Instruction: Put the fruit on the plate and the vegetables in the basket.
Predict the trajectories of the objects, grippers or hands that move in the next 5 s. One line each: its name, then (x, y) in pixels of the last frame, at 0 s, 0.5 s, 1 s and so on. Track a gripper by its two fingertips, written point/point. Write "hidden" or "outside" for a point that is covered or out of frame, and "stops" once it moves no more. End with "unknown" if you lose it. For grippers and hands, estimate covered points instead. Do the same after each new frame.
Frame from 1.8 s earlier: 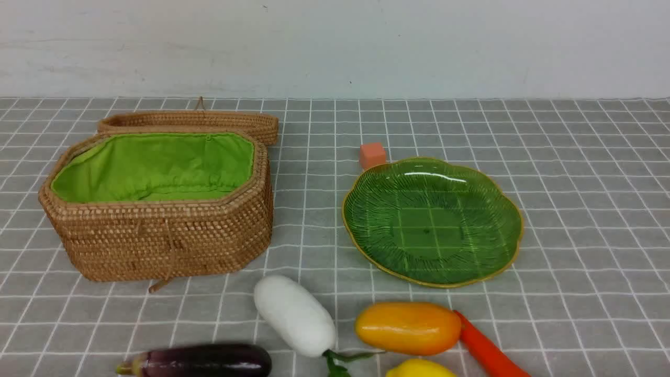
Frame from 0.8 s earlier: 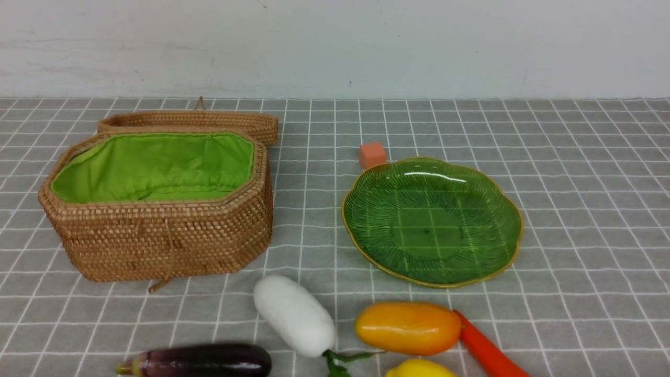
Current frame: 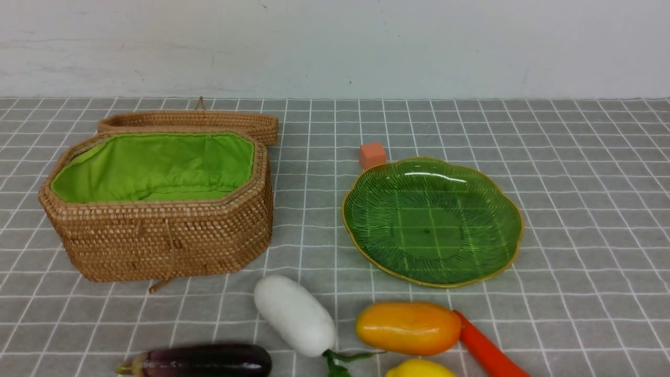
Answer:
purple eggplant: (201, 362) (201, 362) (201, 362) hidden (115, 248) (127, 158) (164, 188) (173, 203) (173, 203) (173, 203) hidden
robot's left gripper: outside outside/(30, 282) (124, 347)/outside (205, 352)/outside (163, 316)/(169, 353) (111, 117)/(126, 148) (138, 133)/(165, 170) (201, 187)/(241, 214) outside outside (247, 338)/(292, 364)

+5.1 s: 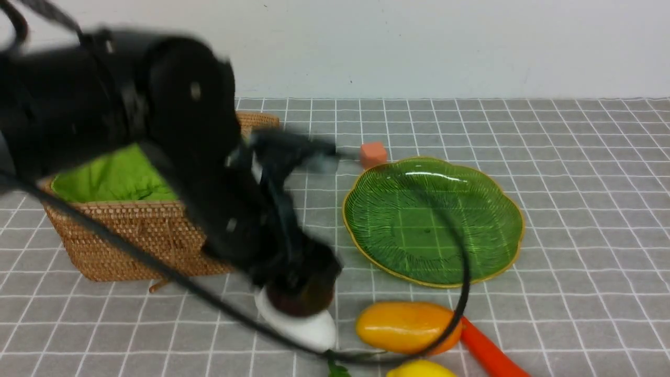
dark round fruit: (300, 288) (334, 262) (367, 236) (394, 216) stops
white radish with leaves: (299, 320) (299, 320) (299, 320) (298, 310) (294, 259) (289, 207) (113, 114) (178, 184) stops
robot's left gripper: (268, 282)/(314, 305) (380, 192)/(423, 192) (349, 206)/(399, 205) (251, 218)/(305, 208) (275, 320)/(318, 304) (254, 194)/(301, 174) (78, 125)/(114, 90) (139, 170)/(182, 143) (17, 98)/(22, 95) outside outside

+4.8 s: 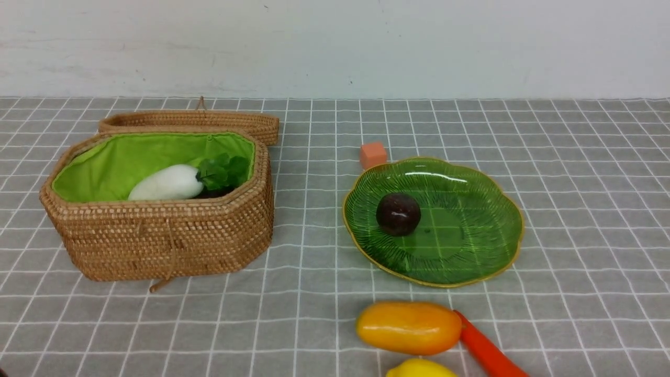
yellow lemon: (421, 376) (421, 376) (421, 376) (421, 376) (421, 376) (421, 376) (421, 376) (421, 376) (421, 334) (426, 240) (458, 194)
robot's right gripper: outside outside outside outside outside outside (593, 299)/(617, 290) outside/(461, 363) outside (416, 245)/(454, 221) (442, 210)/(479, 206)

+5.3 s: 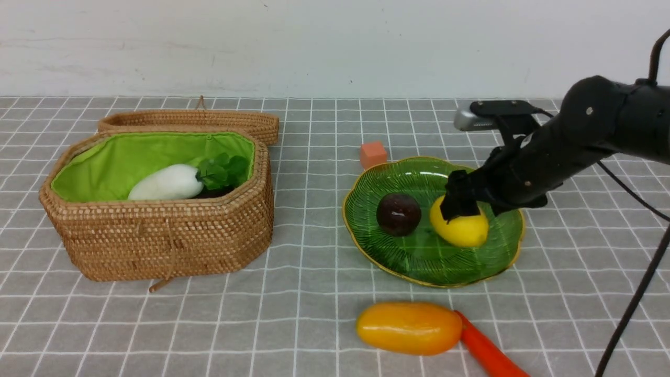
orange mango: (408, 328) (408, 328) (409, 326) (399, 313) (448, 202) (433, 240) (428, 250) (429, 250) (431, 257) stops
orange-red carrot: (496, 358) (496, 358) (496, 358) (497, 357) (497, 357) (497, 357) (497, 357) (400, 243) (237, 52) (184, 134) (141, 198)
robot's right gripper: (443, 213)/(487, 207) (439, 292)/(448, 252) (404, 340)/(402, 296) (393, 330)/(395, 293) (431, 211)/(453, 187) (434, 228)/(470, 205) (482, 352)/(518, 334) (454, 341)/(477, 328) (214, 68)/(238, 52) (167, 151)/(197, 128) (267, 133)/(285, 106)

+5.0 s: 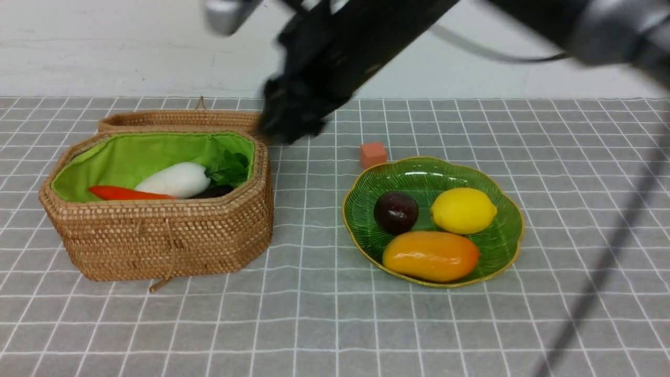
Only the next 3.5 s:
robot's right gripper: (267, 133)/(285, 106) (477, 148)/(477, 148) (601, 376)/(602, 376) outside outside outside stops

